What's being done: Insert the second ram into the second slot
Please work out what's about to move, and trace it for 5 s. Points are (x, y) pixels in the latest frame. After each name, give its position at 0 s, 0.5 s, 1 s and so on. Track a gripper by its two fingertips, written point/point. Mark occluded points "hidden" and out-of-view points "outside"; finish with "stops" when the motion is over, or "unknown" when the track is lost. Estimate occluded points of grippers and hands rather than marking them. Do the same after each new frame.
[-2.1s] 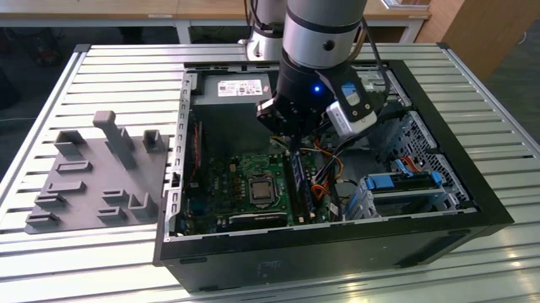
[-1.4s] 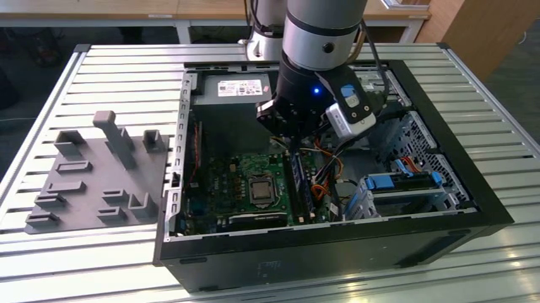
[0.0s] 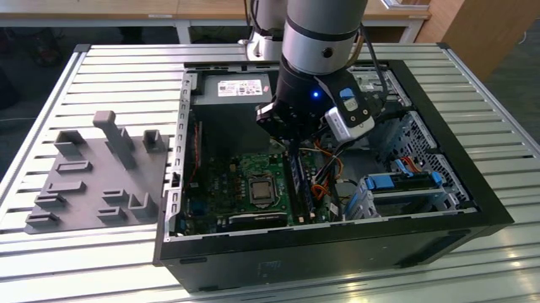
RAM stick: (294, 162) (294, 163) (294, 166) (294, 166) (294, 166) (294, 167) (294, 170) (294, 172) stops
gripper: (294, 151)/(293, 151) (294, 153)/(293, 153) (294, 155)/(293, 155) (294, 155)/(293, 155) (294, 156)/(293, 156) (294, 157)/(293, 157) (294, 159)/(293, 159) (293, 162)/(292, 162) stops

